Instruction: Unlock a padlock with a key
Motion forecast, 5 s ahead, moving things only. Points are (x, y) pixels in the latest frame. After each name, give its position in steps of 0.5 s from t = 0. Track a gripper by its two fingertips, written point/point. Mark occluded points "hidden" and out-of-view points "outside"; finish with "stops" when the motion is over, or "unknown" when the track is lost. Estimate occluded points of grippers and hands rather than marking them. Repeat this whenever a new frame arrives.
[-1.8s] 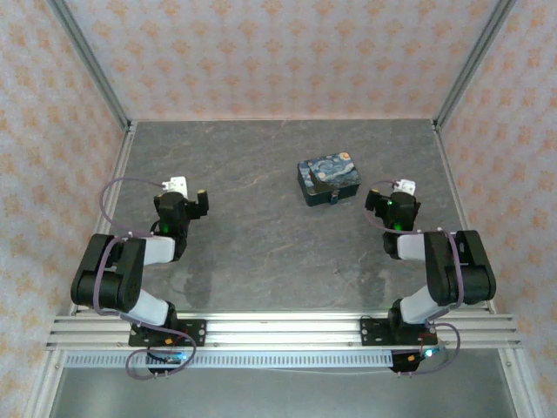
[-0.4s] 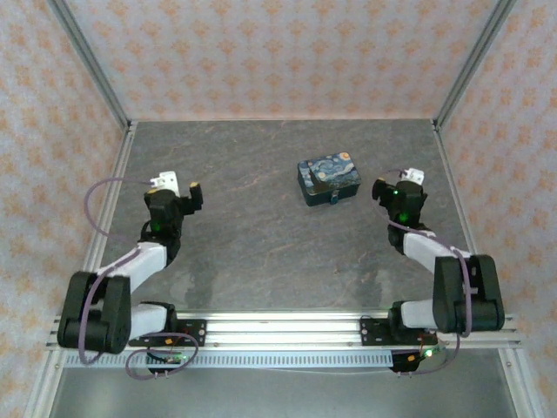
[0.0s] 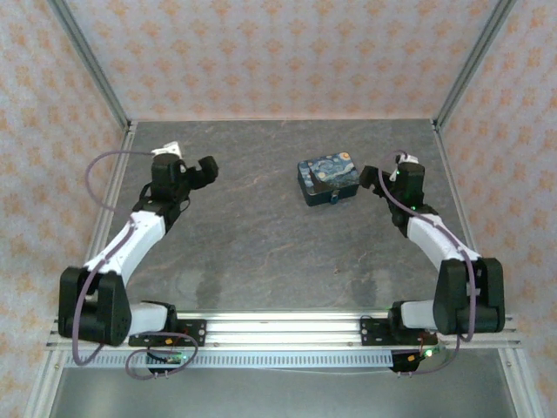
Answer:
Starry Night tin box with lock: (328, 179) (328, 179) (330, 179) (322, 185) (311, 192) (287, 203) (275, 207) stops
robot's left gripper: (188, 172)/(215, 165) (266, 182)/(289, 176) (300, 187)/(322, 180) (300, 186)/(322, 179) (287, 190)/(309, 183) (259, 193)/(283, 186) (243, 195)/(268, 188) (242, 188)/(269, 185) (258, 203)/(285, 204) stops
robot's right gripper: (361, 175)/(389, 177) (344, 169)/(367, 174) (335, 168)/(354, 171) (328, 174)/(345, 177) (316, 194)/(333, 196) (286, 215)/(304, 212) (282, 224)/(302, 220) (317, 245)/(335, 244) (326, 266)/(341, 265) (328, 274)/(339, 273) (331, 275)/(339, 274)

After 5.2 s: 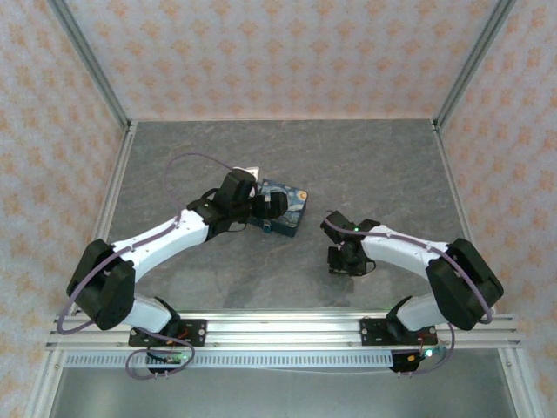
small metal key: (336, 271) hidden hidden hidden hidden (306, 215) (301, 201) (301, 196) (303, 190) stops
robot's left gripper: (259, 205)/(286, 206) (259, 205)/(286, 206) (258, 204)/(286, 205) (258, 204)/(285, 205) (258, 203)/(286, 203) (280, 197)/(296, 196) (299, 196)/(306, 196) (303, 193)/(304, 193) (303, 185)/(303, 185) stops
robot's right gripper: (331, 275)/(339, 274) (331, 275)/(340, 275) (331, 279)/(339, 278) (334, 278)/(334, 278) (327, 265)/(327, 265) (303, 221)/(303, 221) (296, 210)/(296, 210) (298, 206)/(302, 204) (306, 196)/(312, 192) (294, 203)/(298, 200) (296, 201)/(297, 200)

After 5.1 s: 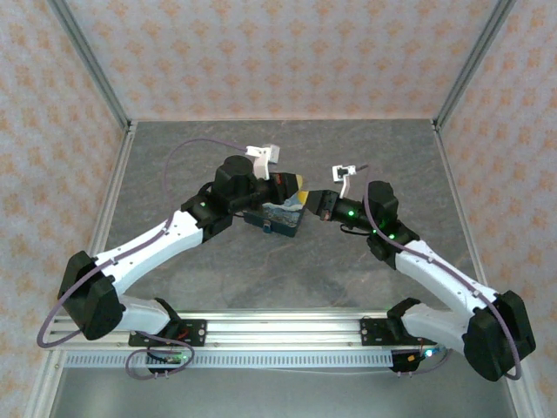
small metal key: (299, 191) (299, 191) (293, 199) (279, 193) (273, 195) stops
robot's left gripper: (302, 184)/(303, 184) (293, 184)/(302, 186) (250, 195)/(273, 198) (239, 223)/(263, 226) (246, 227)/(269, 231) (255, 231)/(275, 238) (258, 232)/(276, 239) (262, 231)/(277, 237) (267, 232)/(278, 236) stops
robot's right gripper: (297, 201)/(297, 200) (300, 201)/(300, 201) (294, 207)/(294, 207) (276, 199)/(276, 199) stops

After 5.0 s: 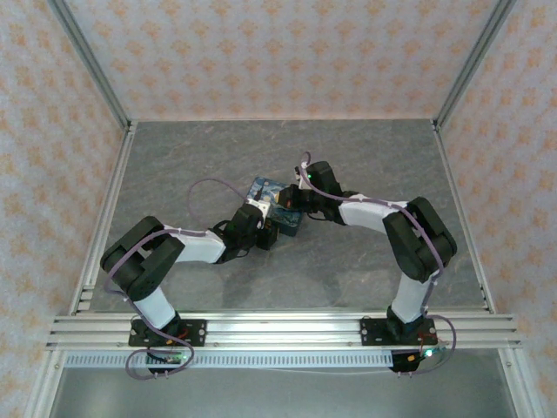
Starry Night tin box with lock: (275, 207) (278, 205) (284, 204) (288, 203) (290, 202) (291, 202) (286, 203) (279, 205) stops
small metal key: (273, 195) (280, 196) (295, 207) (304, 209) (305, 199) (304, 194) (293, 201) (279, 202) (272, 192) stops
robot's left gripper: (272, 232)/(278, 235) (274, 232)/(279, 233) (280, 227)/(284, 227) (287, 218)/(290, 218) (280, 218)/(286, 217) (272, 223)/(285, 223) (270, 223)/(285, 223) (256, 230)/(275, 232) (248, 232)/(268, 235) (256, 230)/(274, 236) (260, 230)/(276, 235)
robot's right gripper: (273, 202)/(273, 202) (278, 204)/(278, 204) (297, 212)/(297, 212) (309, 232)/(309, 232) (307, 223)/(307, 223) (303, 197)/(303, 197) (296, 208)/(296, 208) (281, 217)/(281, 217) (273, 198)/(273, 198) stops

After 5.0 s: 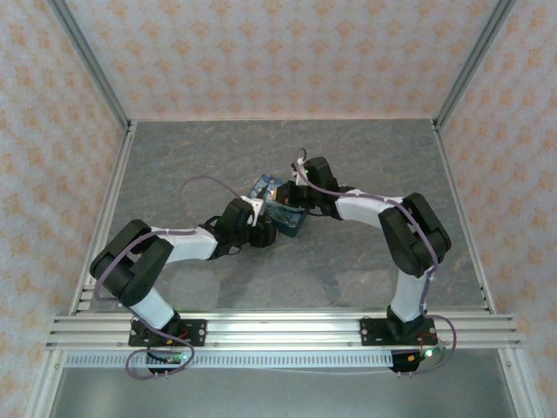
small metal key: (271, 192) (271, 192) (271, 192) (271, 192) (271, 192) (271, 192) (279, 194) (293, 209) (299, 225) (295, 229) (292, 227)
robot's left gripper: (260, 230)/(276, 236) (265, 227)/(278, 233) (269, 228)/(279, 232) (273, 230)/(281, 233) (273, 229)/(281, 232) (275, 229)/(281, 231) (275, 230)/(281, 232) (278, 228)/(284, 228) (280, 225)/(286, 225) stops
robot's right gripper: (271, 199)/(271, 199) (271, 199)/(271, 199) (270, 199)/(270, 199) (271, 199)/(271, 199) (270, 199)/(270, 199) (270, 198)/(270, 198) (276, 203)/(276, 203) (296, 220)/(296, 220) (303, 239)/(303, 239) (297, 238)/(297, 238) (294, 237)/(294, 237)

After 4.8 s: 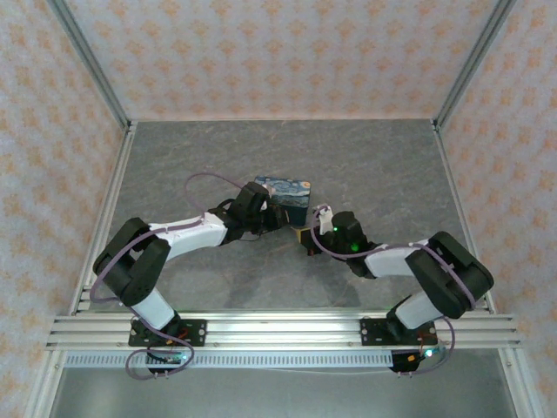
small metal key: (292, 227) (291, 226) (290, 226) (289, 223) (289, 221) (289, 220) stops
robot's right gripper: (295, 237)/(295, 237) (294, 236)/(294, 236) (292, 234)/(292, 234) (292, 231)/(292, 231) (292, 230)/(292, 230) stops

